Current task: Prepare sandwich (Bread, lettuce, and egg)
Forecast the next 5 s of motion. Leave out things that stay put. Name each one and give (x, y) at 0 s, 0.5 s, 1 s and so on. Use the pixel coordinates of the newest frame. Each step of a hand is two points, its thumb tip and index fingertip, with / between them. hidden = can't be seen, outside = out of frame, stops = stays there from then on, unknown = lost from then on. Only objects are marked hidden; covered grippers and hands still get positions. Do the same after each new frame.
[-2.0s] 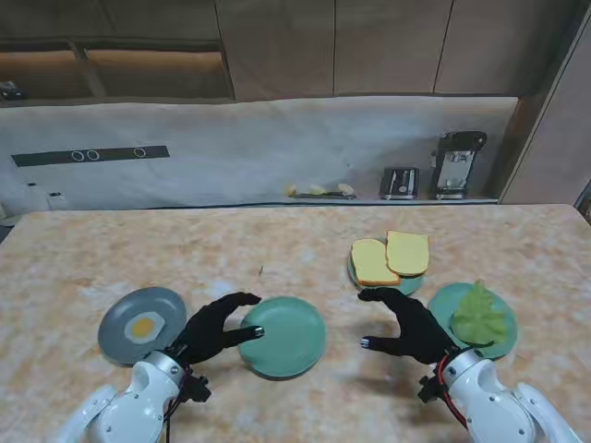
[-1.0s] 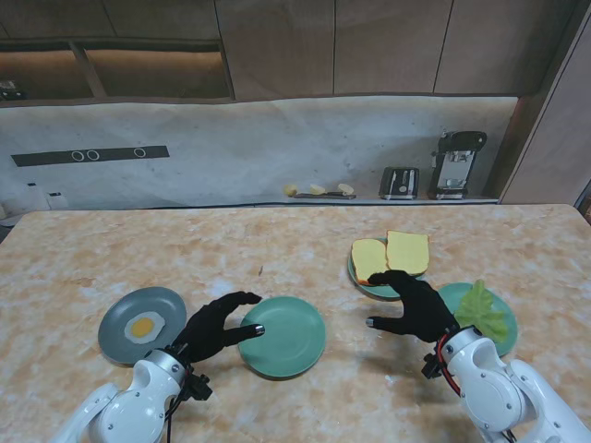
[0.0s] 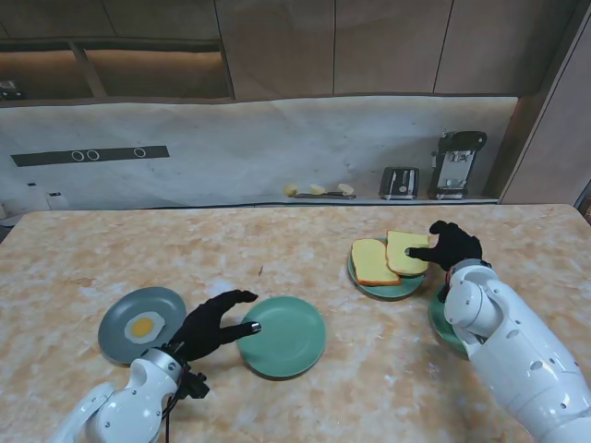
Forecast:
bread slice: (407, 253) (407, 253) (407, 253) (407, 253) (407, 253) (405, 254) (404, 254) (400, 250) (399, 243) (392, 243) (362, 282)
left hand: (258, 327)/(256, 296) (257, 326)/(255, 296) (255, 324)/(253, 296) (254, 325)/(251, 296) (252, 324)/(250, 297) (249, 323)/(246, 297) (247, 324)/(244, 298) (245, 323)/(243, 297) (241, 325)/(239, 298) (238, 325)/(235, 297) (236, 326)/(232, 296)
right hand: (407, 251)/(431, 229) (412, 239)/(442, 227) (406, 236)/(437, 233) (404, 238)/(433, 238) (400, 241)/(427, 243) (398, 245)/(420, 247) (400, 249)/(414, 250) (399, 246)/(411, 247) (398, 237)/(409, 239) (391, 236)/(403, 238) (363, 275)/(377, 275)

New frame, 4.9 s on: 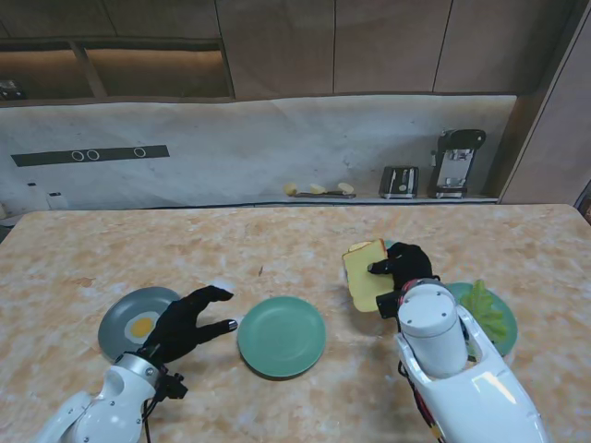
bread slice: (368, 275) (334, 313) (308, 325) (292, 329) (282, 331) (279, 333) (285, 331) (287, 331) (290, 327) (294, 325) (296, 327)
left hand: (235, 325)/(231, 295) (240, 333)/(239, 301) (249, 352)/(252, 314) (248, 357)/(252, 317) (244, 355)/(246, 315) (241, 354)/(243, 315) stops
right hand: (369, 269)/(383, 269) (336, 305)/(350, 305) (310, 316)/(325, 317) (293, 320)/(308, 321) (282, 322)/(297, 324) (279, 323)/(295, 325) (283, 316)/(300, 317) (284, 317)/(302, 312) (286, 312)/(303, 303) (291, 313)/(308, 300) (308, 311)/(325, 295)

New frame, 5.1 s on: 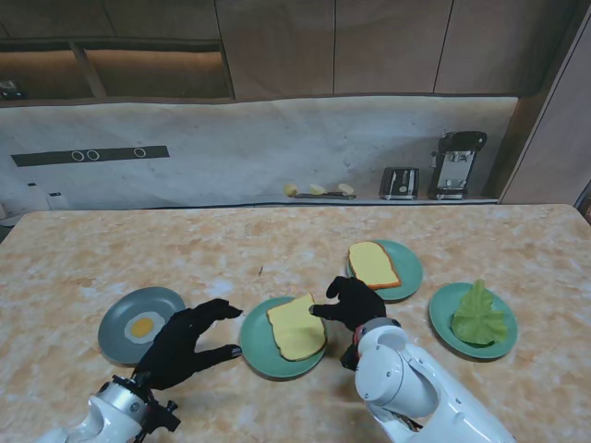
green lettuce leaf: (478, 317) hidden (478, 317) (478, 317) (478, 317) (478, 317) (476, 317) (450, 315) (425, 313) (392, 311) (327, 310)
left hand: (239, 351)/(241, 312) (246, 348)/(248, 311) (250, 347)/(252, 310) (252, 348)/(254, 311) (253, 348)/(256, 311) (252, 345)/(255, 309) (251, 345)/(254, 309) (249, 345)/(251, 309) (247, 344)/(249, 308) (244, 344)/(245, 308) (238, 346)/(239, 309)
right hand: (311, 310)/(328, 294) (385, 299)/(401, 274) (433, 303)/(447, 269) (449, 316)/(463, 278) (448, 330)/(464, 294) (447, 327)/(465, 298) (450, 323)/(464, 302) (429, 320)/(436, 300) (409, 316)/(408, 299) (380, 313)/(373, 298) (319, 311)/(310, 298)

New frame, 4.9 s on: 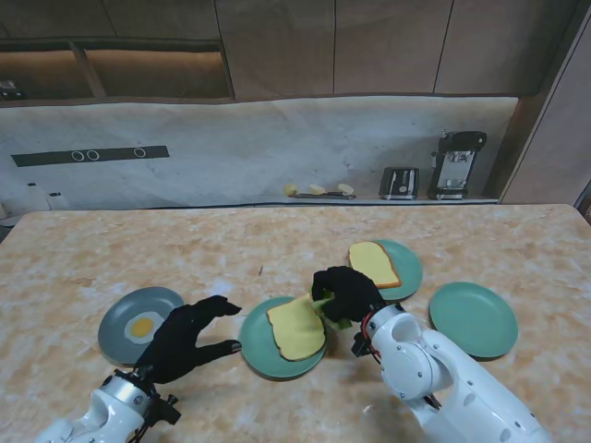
green lettuce leaf: (332, 308) (303, 320) (294, 322) stops
left hand: (239, 346)/(240, 309) (235, 345)/(236, 308) (234, 345)/(235, 308) (234, 345)/(235, 308) (235, 345)/(235, 308) (235, 345)/(235, 308) (234, 346)/(234, 309) (232, 347)/(232, 310) (218, 348)/(217, 312) (176, 350)/(173, 313) (153, 347)/(145, 312)
right hand: (324, 309)/(316, 295) (294, 322)/(285, 309) (285, 325)/(277, 310) (291, 338)/(278, 316) (290, 349)/(270, 314) (289, 342)/(269, 301) (302, 347)/(289, 299) (325, 366)/(315, 314) (341, 378)/(331, 324) (344, 380)/(335, 327) (346, 382)/(336, 330)

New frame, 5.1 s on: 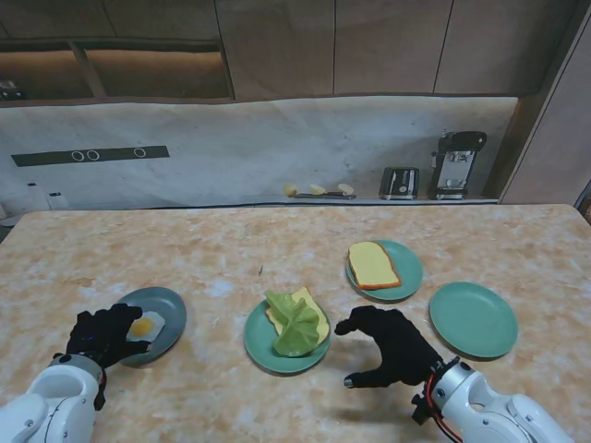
fried egg: (144, 328) (144, 328) (144, 327) (145, 326) (142, 323) (140, 322) (140, 319) (165, 309) (232, 301) (281, 300) (301, 311)
left hand: (150, 346)/(141, 312) (154, 342)/(142, 310) (154, 338)/(144, 308) (154, 335)/(146, 307) (148, 332)/(147, 305) (145, 330)/(149, 305) (141, 329)/(145, 302) (166, 319)/(169, 296) (235, 311)/(237, 288) (283, 308)/(285, 286) (302, 320)/(305, 298)
right hand: (346, 382)/(336, 330) (348, 381)/(338, 331) (349, 381)/(338, 332) (350, 380)/(340, 333) (352, 378)/(343, 333) (352, 377)/(344, 332) (351, 375)/(344, 330) (351, 374)/(344, 329) (355, 373)/(349, 329) (360, 374)/(357, 330) (365, 374)/(361, 330)

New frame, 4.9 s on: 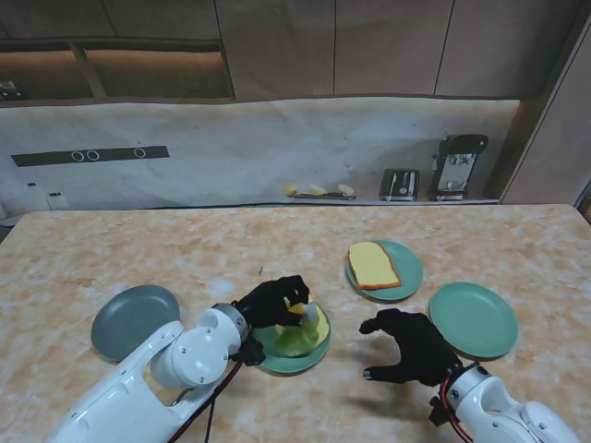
fried egg: (301, 311) (300, 312) (297, 330) (296, 336) stops
left hand: (302, 320)/(306, 298) (300, 319)/(305, 299) (297, 319)/(303, 296) (294, 309)/(294, 278) (272, 322)/(272, 283) (261, 335)/(260, 297) stops
right hand: (365, 374)/(361, 330) (365, 374)/(362, 330) (364, 375)/(361, 332) (363, 371)/(359, 328) (370, 342)/(368, 303) (375, 310)/(375, 273) (371, 284)/(372, 250) (370, 271)/(364, 238) (370, 269)/(356, 235) (370, 268)/(351, 234) (371, 270)/(349, 236)

